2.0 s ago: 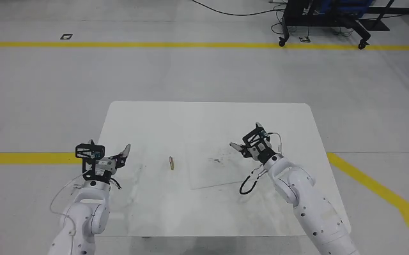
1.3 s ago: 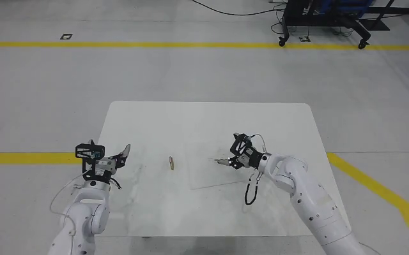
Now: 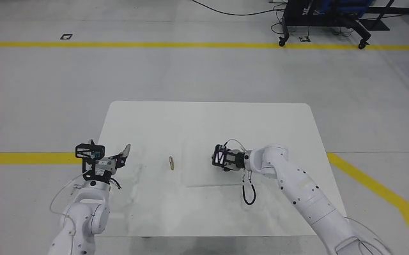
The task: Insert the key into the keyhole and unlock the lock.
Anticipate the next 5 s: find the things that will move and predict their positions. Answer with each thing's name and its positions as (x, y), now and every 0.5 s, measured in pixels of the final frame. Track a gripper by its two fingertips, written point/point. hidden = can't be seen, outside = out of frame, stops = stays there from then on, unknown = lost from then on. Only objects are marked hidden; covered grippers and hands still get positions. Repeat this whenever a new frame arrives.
small silver key: (215, 159) (215, 155) (217, 154) (221, 152) (224, 149) (225, 146) (225, 142) (226, 134) (214, 133) (209, 133) (208, 133)
clear plastic sheet: (221, 163) (223, 158) (225, 155) (229, 154) (233, 155) (235, 161) (236, 164) stops
robot's left gripper: (92, 142)/(133, 146) (92, 142)/(133, 146) (116, 129)/(155, 141) (173, 130)/(203, 154) (177, 125)/(203, 148) (154, 112)/(186, 128) (162, 114)/(193, 132) (179, 119)/(189, 128) (194, 125)/(191, 131) (202, 129)/(205, 133) (205, 132)/(209, 135)
robot's right gripper: (213, 159)/(213, 159) (215, 154)/(215, 153) (215, 155)/(215, 155) (220, 152)/(220, 152) (224, 148)/(224, 148) (226, 143)/(226, 142) (222, 144)/(222, 143) (227, 128)/(227, 127) (219, 127)/(219, 127) (212, 123)/(212, 123) (211, 125)/(210, 125)

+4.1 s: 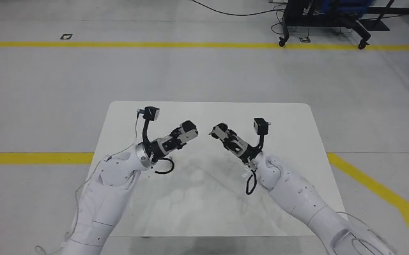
small silver key: (211, 133) (209, 133) (208, 133) (207, 132) (206, 129) (206, 131) (206, 132) (204, 129) (209, 134) (214, 147) (215, 151)
robot's left gripper: (195, 127)/(194, 133) (202, 129)/(205, 132) (206, 133)/(209, 136) (206, 132)/(206, 132) (200, 124)/(201, 125) (200, 127)/(206, 133) (206, 130)/(206, 130) (204, 129)/(204, 129) (203, 127)/(203, 128) (212, 147)/(212, 147) (213, 149)/(213, 150)
robot's right gripper: (214, 127)/(214, 127) (212, 123)/(212, 123) (210, 125)/(210, 125) (208, 127)/(208, 127) (209, 128)/(209, 128) (207, 130)/(207, 130) (207, 131)/(207, 131) (212, 133)/(207, 128) (218, 137)/(209, 127) (222, 149)/(220, 141) (216, 149)/(214, 148)

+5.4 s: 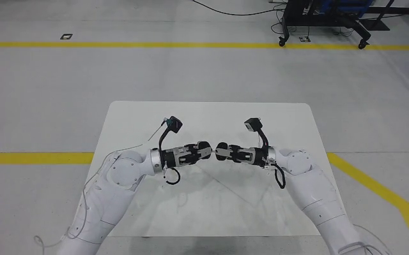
small silver key: (215, 151) (230, 142) (241, 135) stops
brass padlock: (171, 163) (171, 163) (171, 163) (171, 163) (171, 163) (173, 162) (174, 162) (173, 162) (173, 163) (175, 159) (191, 143)
robot's left gripper: (213, 149)/(213, 150) (203, 143)/(213, 154) (182, 129)/(203, 146) (152, 155)/(184, 173) (165, 157)/(185, 166) (169, 159)/(178, 163) (172, 162)/(173, 162) (171, 161)/(176, 163) (175, 162)/(175, 162) (173, 159)/(174, 160) (192, 141)/(193, 141)
robot's right gripper: (215, 151)/(215, 151) (232, 141)/(232, 141) (243, 136)/(243, 136) stops

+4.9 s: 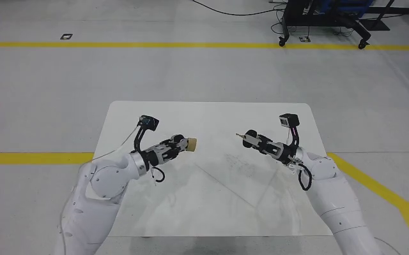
small silver key: (241, 135) (240, 130) (224, 127) (213, 122) (213, 117) (212, 112) (209, 117) (207, 122) (204, 127) (213, 127) (213, 134)
brass padlock: (189, 144) (196, 140) (198, 135) (198, 132) (200, 131) (202, 131) (199, 132) (196, 134) (194, 136) (194, 133) (195, 131)
robot's left gripper: (188, 141)/(188, 142) (195, 134)/(195, 134) (194, 130)/(194, 130) (195, 127)/(195, 126) (196, 127)/(196, 126) (200, 131)/(200, 131) (205, 143)/(205, 142) (195, 131)/(195, 131) (198, 129)/(198, 128) stops
robot's right gripper: (243, 136)/(243, 136) (243, 136)/(243, 136) (226, 123)/(226, 123) (202, 135)/(202, 135) (202, 130)/(202, 130) (214, 113)/(214, 113) (209, 117)/(209, 117) (206, 128)/(205, 128) (207, 127)/(207, 127) (223, 128)/(223, 128) (209, 139)/(208, 139)

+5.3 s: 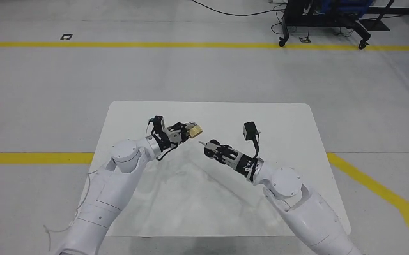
small silver key: (203, 143) (204, 143) (206, 140) (206, 139) (206, 139) (205, 138) (203, 137) (201, 135) (200, 133) (202, 133) (204, 135)
robot's right gripper: (205, 144)/(205, 144) (206, 144)/(206, 144) (208, 140)/(208, 140) (207, 139)/(207, 139) (208, 137)/(208, 138) (206, 137)/(207, 137) (205, 137)/(205, 137) (202, 132)/(205, 138) (201, 128)/(212, 146) (210, 126)/(205, 149) (206, 132)/(204, 140)

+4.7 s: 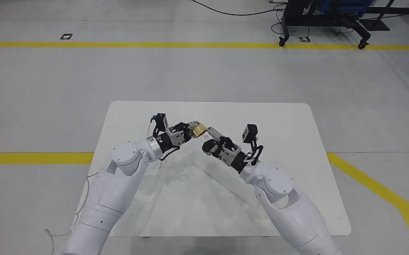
robot's right gripper: (210, 127)/(205, 145) (207, 134)/(205, 141) (207, 137)/(207, 137) (208, 134)/(208, 135) (208, 135)/(205, 138) (208, 134)/(203, 148) (206, 136)/(206, 137) (209, 134)/(208, 139) (203, 136)/(203, 136) (203, 134)/(202, 136) (203, 133)/(201, 140)

